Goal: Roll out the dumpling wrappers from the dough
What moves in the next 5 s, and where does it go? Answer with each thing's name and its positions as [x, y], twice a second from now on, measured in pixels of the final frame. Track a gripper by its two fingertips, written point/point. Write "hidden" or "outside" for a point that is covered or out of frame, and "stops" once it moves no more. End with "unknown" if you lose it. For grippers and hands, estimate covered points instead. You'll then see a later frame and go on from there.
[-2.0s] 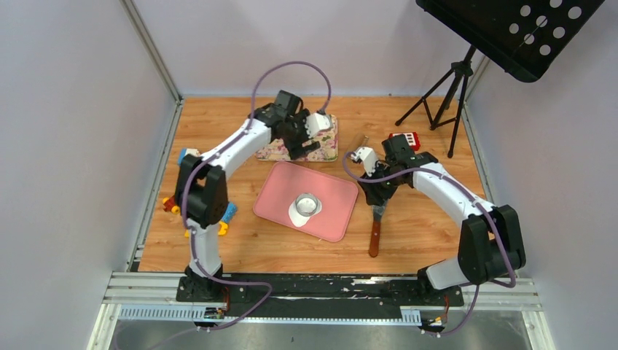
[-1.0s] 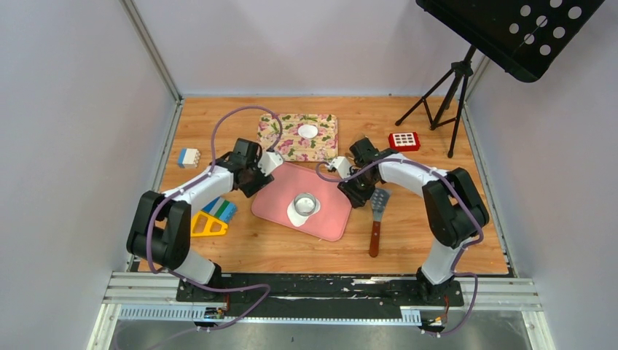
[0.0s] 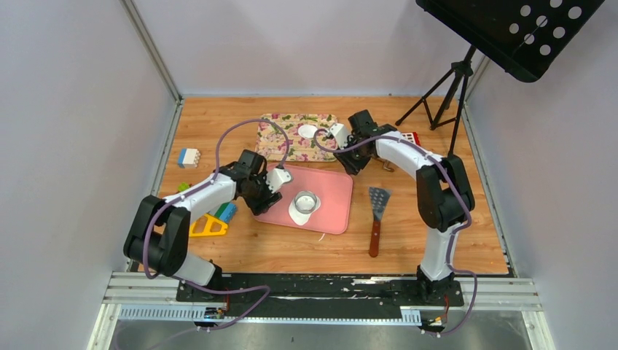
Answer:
robot's left gripper: [260, 199]/[267, 212] [268, 209]/[274, 222] [259, 184]/[267, 192] [258, 182]/[260, 183] [261, 183]/[261, 183] stops
robot's right gripper: [348, 173]/[353, 166] [332, 176]/[336, 162] [316, 197]/[315, 179] [310, 207]/[304, 179] [307, 211]/[301, 184] [307, 213]/[302, 186] [304, 214]/[302, 188] [303, 214]/[303, 190] [303, 213]/[304, 192] stops

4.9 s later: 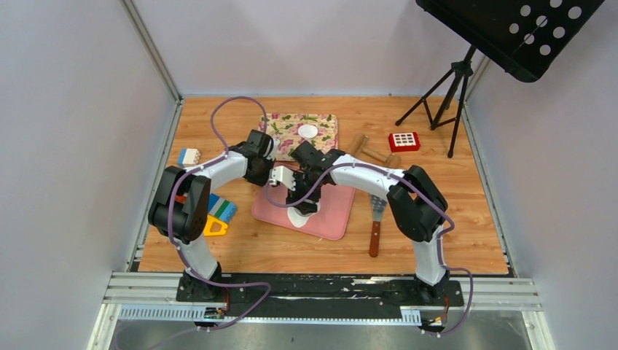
robot's right gripper: [304, 212]/[305, 194] [302, 212]/[306, 194] [303, 213]/[303, 195] [303, 213]/[304, 195] [301, 212]/[307, 196] [301, 212]/[306, 196] [301, 214]/[305, 197] [302, 211]/[306, 195] [311, 216]/[314, 193] [310, 213]/[309, 188] [305, 210]/[296, 185]

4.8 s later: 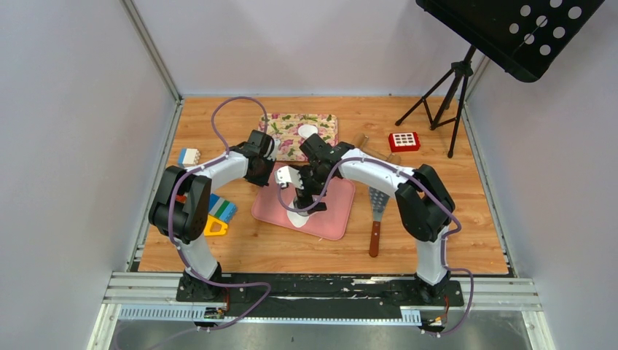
robot's left gripper: [264, 185]/[264, 185] [264, 185]/[264, 185] [264, 185]/[264, 185] [265, 185]/[265, 185] [265, 185]/[265, 185] [265, 185]/[265, 185] [265, 185]/[265, 185] [265, 185]/[265, 185] [264, 185]/[264, 185] [255, 183]/[273, 189] [245, 156]/[266, 163]
robot's right gripper: [308, 213]/[302, 188] [308, 216]/[297, 192] [307, 216]/[297, 194] [306, 216]/[299, 198] [305, 214]/[301, 196] [304, 215]/[303, 196] [304, 215]/[304, 197] [308, 221]/[309, 197] [337, 198]/[343, 170] [377, 222]/[390, 200] [373, 223]/[387, 206]

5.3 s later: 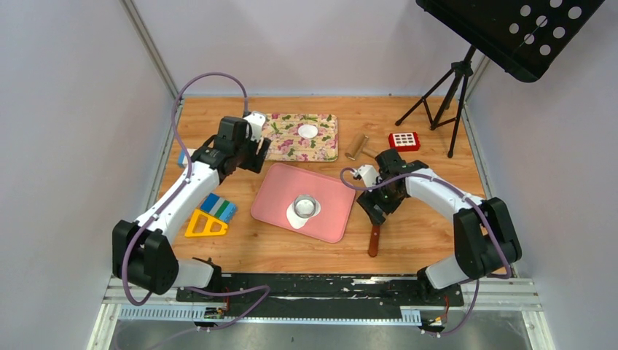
pink mat: [303, 202] [303, 202] [303, 202] [303, 202] [303, 202] [303, 202] [299, 201] [294, 199] [293, 198] [293, 198] [294, 193]
metal ring cutter: [305, 207] [305, 207] [305, 207] [305, 207] [305, 207] [305, 207] [301, 205] [296, 202] [295, 201] [295, 201] [295, 196]
flattened white dough: [302, 212] [302, 212] [302, 212] [302, 212] [302, 212] [302, 212] [299, 210] [294, 208] [293, 207] [293, 207] [293, 201]
robot's left gripper: [240, 153]/[261, 161] [236, 143]/[257, 152] [235, 144]/[257, 153] [233, 137]/[255, 146] [232, 142]/[253, 151] [236, 151]/[255, 161] [235, 155]/[254, 166] [234, 158]/[254, 168] [241, 160]/[257, 180] [237, 192]/[244, 218] [241, 191]/[246, 217]
robot's right gripper: [372, 223]/[385, 209] [373, 229]/[385, 215] [381, 224]/[393, 210] [371, 229]/[382, 216] [381, 224]/[391, 214] [361, 196]/[376, 175] [362, 206]/[370, 192] [346, 180]/[356, 167] [348, 192]/[356, 176] [327, 238]/[325, 215] [330, 224]/[331, 203]

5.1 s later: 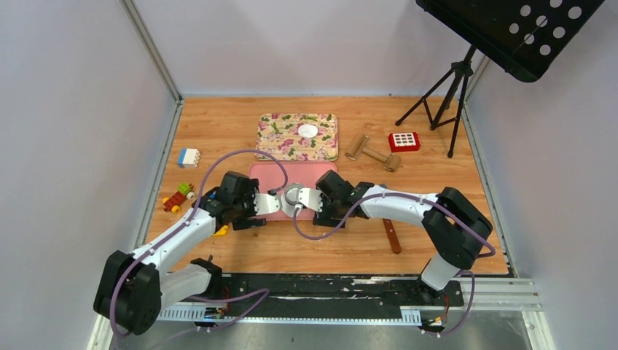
metal spatula with wooden handle: [387, 219] [387, 219] [387, 219] [386, 211] [383, 193] [380, 176] [371, 172] [358, 174] [351, 166] [341, 152] [334, 144]
robot's left gripper: [243, 192]/[247, 218] [242, 187]/[247, 212] [242, 175]/[250, 201] [251, 162]/[261, 189] [262, 149]/[275, 175] [317, 144]/[329, 164] [337, 158]/[345, 171] [340, 163]/[343, 167] [337, 165]/[337, 165] [312, 139]/[312, 139] [298, 143]/[298, 143]
robot's right gripper: [333, 220]/[335, 199] [335, 218]/[337, 197] [358, 210]/[367, 184] [388, 243]/[398, 221] [395, 230]/[397, 227] [392, 196]/[395, 191] [385, 187]/[388, 181] [371, 187]/[373, 181] [368, 190]/[383, 162] [366, 185]/[380, 154] [378, 155]/[382, 130]

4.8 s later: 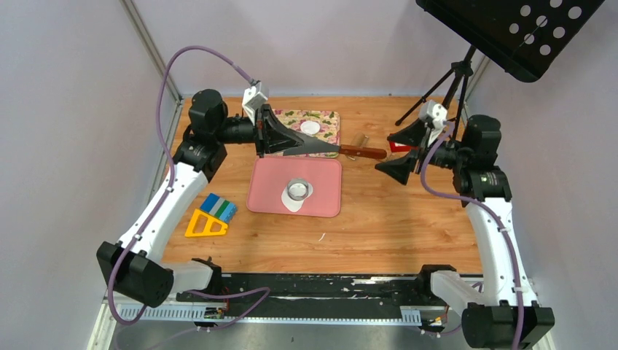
metal spatula with wooden handle: [334, 148] [333, 138] [328, 132] [329, 132] [329, 132] [328, 130] [328, 129] [328, 128] [328, 127] [333, 131] [348, 153]
robot's left gripper: [304, 143]/[304, 143] [297, 136]/[297, 136] [290, 134]/[290, 134] [296, 137]/[296, 137] [296, 138]/[296, 138] [295, 136]/[295, 136] [295, 137]/[295, 137] [295, 137]/[295, 137] [295, 137]/[295, 137] [270, 117]/[276, 126] [235, 127]/[258, 135]
robot's right gripper: [375, 165]/[386, 138] [371, 155]/[370, 132] [359, 141]/[360, 119] [349, 134]/[347, 116] [344, 123]/[344, 121] [340, 130]/[339, 121] [341, 128]/[340, 122] [339, 125]/[338, 121] [339, 121]/[338, 119] [340, 117]/[341, 114] [347, 147]/[349, 147]

